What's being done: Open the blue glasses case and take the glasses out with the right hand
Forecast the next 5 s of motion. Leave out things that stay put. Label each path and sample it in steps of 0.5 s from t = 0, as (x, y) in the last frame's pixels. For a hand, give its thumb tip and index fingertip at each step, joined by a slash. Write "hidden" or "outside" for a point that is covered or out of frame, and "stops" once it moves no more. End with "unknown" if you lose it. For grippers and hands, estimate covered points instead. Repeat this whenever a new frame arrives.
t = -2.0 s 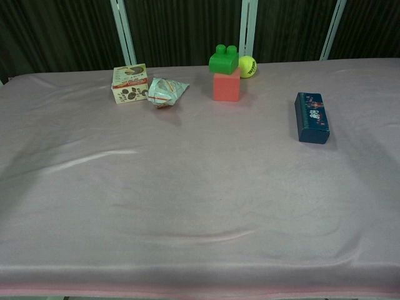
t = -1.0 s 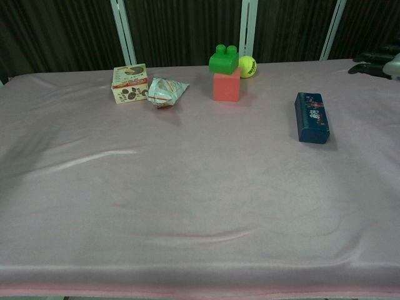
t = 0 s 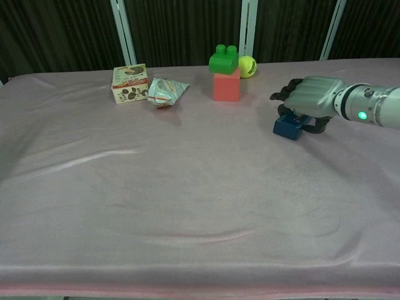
blue glasses case: (300, 118) (299, 121) (315, 129) (318, 132) (316, 136) (316, 136) (317, 136) (315, 135) stops
right robot hand: (304, 127)/(281, 115) (299, 131)/(279, 117) (314, 138)/(294, 118) (321, 136)/(299, 116) (323, 134)/(291, 100) (321, 127)/(299, 101) (341, 144)/(316, 121) (334, 137)/(314, 119) (333, 136)/(320, 122) (332, 129)/(320, 121) (331, 123)/(321, 119)

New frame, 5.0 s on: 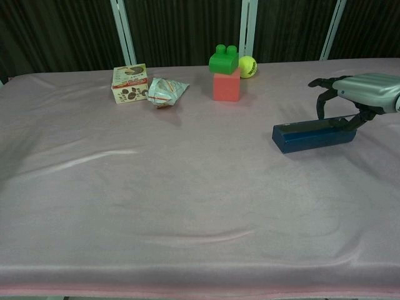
blue glasses case: (314, 134) (307, 129) (306, 131) (306, 131) (283, 140) (291, 160) (316, 164) (323, 156) stops
wire-frame glasses: hidden hidden hidden hidden hidden (304, 156) (316, 151) (314, 143) stops
right robot hand: (331, 123)/(321, 119) (308, 103)/(292, 89) (296, 119)/(277, 103) (304, 146)/(283, 131) (292, 168)/(271, 148) (349, 193)/(319, 176) (379, 167)/(352, 156) (339, 138)/(329, 133) (340, 122)/(322, 112) (325, 121)/(312, 114) (322, 132)/(309, 124)

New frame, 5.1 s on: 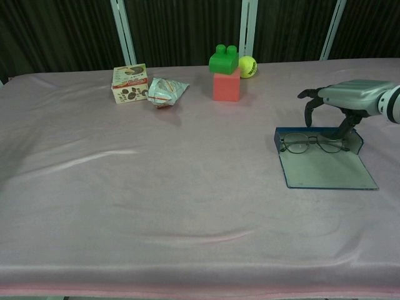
blue glasses case: (323, 156) (323, 156) (323, 156) (315, 144) (310, 137) (309, 129) (320, 116) (334, 120) (338, 124) stops
wire-frame glasses: (314, 143) (314, 143) (313, 143) (304, 131) (301, 130) (304, 152) (309, 161) stops
right robot hand: (321, 134)/(309, 126) (321, 134)/(312, 129) (319, 134)/(312, 129) (311, 121)/(302, 113) (307, 115)/(298, 107) (312, 106)/(305, 96) (324, 93)/(319, 83) (340, 102)/(333, 83) (337, 123)/(324, 93) (322, 143)/(311, 126) (319, 155)/(314, 146)

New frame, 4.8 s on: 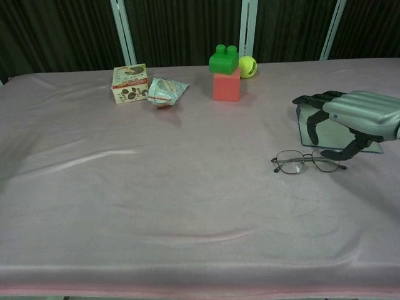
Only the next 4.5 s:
wire-frame glasses: (309, 161) (309, 161) (309, 161) (309, 160) (308, 159) (296, 154) (232, 148) (202, 150) (191, 152) (191, 152)
right robot hand: (321, 153)/(316, 144) (315, 157)/(311, 150) (312, 159)/(310, 154) (307, 158)/(305, 153) (305, 159)/(306, 155) (294, 154)/(295, 151) (230, 147)/(232, 144) (200, 147)/(202, 145) (236, 141)/(226, 121) (309, 130)/(279, 84)

